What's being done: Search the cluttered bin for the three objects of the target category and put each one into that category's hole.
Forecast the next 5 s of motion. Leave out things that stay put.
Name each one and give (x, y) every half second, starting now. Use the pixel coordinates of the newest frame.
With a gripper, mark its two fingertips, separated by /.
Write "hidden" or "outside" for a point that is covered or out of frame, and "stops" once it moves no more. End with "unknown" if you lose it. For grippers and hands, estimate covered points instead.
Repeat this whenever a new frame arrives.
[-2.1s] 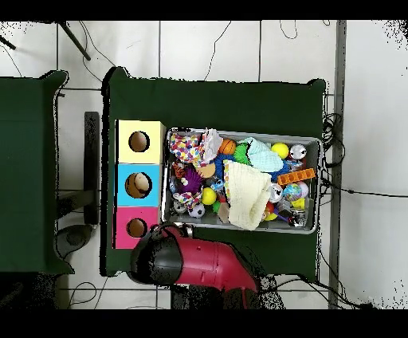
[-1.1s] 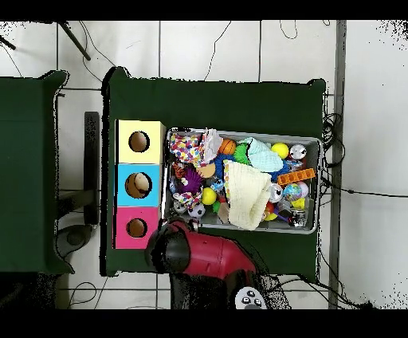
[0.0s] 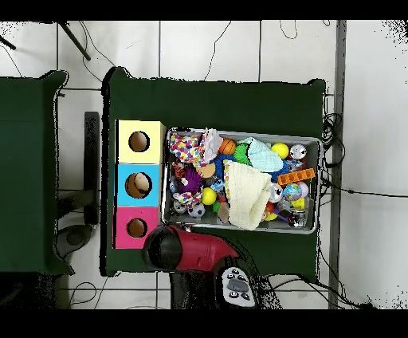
small polka-dot cloth: (188, 200) (188, 200) (188, 200) (188, 200) (189, 200) (189, 199) (190, 197) (191, 195) (191, 195) (192, 193) (193, 191)
gripper: (172, 228)/(184, 228) (172, 221)/(184, 220) (173, 209)/(185, 208) (175, 207)/(187, 206) (177, 205)/(188, 204) (176, 205)/(188, 205) (175, 203)/(187, 204) (175, 202)/(187, 203) (175, 202)/(187, 203) stops

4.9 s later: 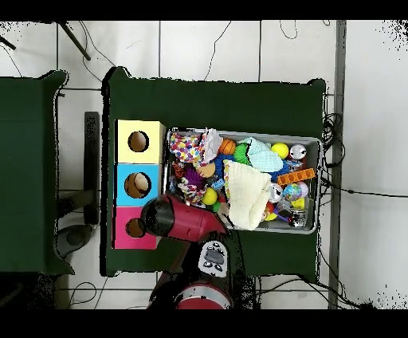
small polka-dot cloth: (193, 192) (194, 190) (194, 190) (194, 189) (194, 186) (194, 182) (194, 180) (194, 179) (195, 176) stops
gripper: (175, 200)/(187, 201) (174, 197)/(186, 198) (174, 197)/(186, 198) (174, 194)/(186, 195) (175, 191)/(187, 192) (175, 186)/(187, 187) (175, 184)/(187, 185) (176, 177)/(188, 178) (178, 169)/(189, 170) (178, 165)/(190, 166) (178, 164)/(190, 166)

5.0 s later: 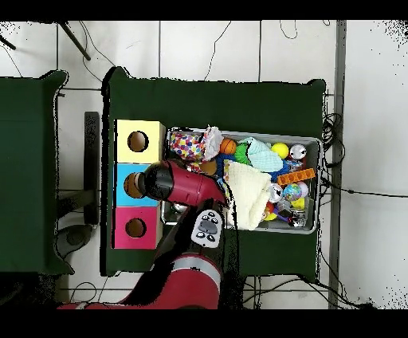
gripper: (178, 164)/(190, 166) (178, 164)/(189, 165) (184, 162)/(184, 162) (184, 162)/(184, 162) (181, 161)/(181, 161) (165, 159)/(165, 159) (156, 150)/(156, 150) (151, 147)/(152, 147) (149, 164)/(149, 164) (148, 175)/(148, 175) (140, 180)/(140, 180)

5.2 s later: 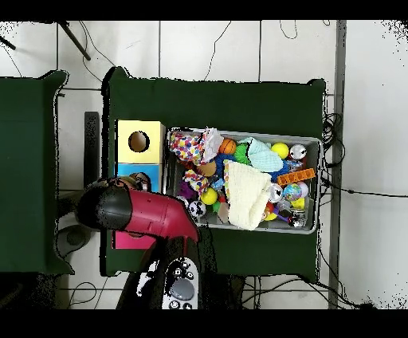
gripper: (136, 181)/(136, 181) (141, 176)/(142, 176) (146, 173)/(146, 173) (143, 173)/(143, 173) (140, 173)/(140, 173) (139, 173)/(140, 173) (132, 173)/(146, 174) (132, 172)/(146, 174) (137, 172)/(151, 174) (141, 179)/(155, 181) (128, 187)/(142, 188)

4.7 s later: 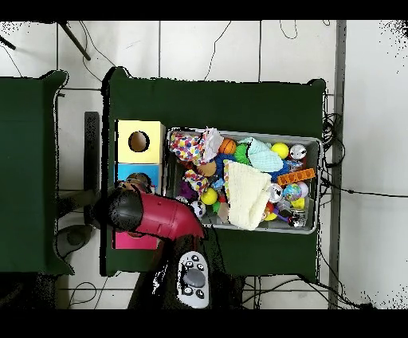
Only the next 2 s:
gripper: (136, 183)/(150, 185) (125, 189)/(138, 189) (126, 189)/(140, 190) (134, 189)/(134, 189) (135, 185)/(135, 185)

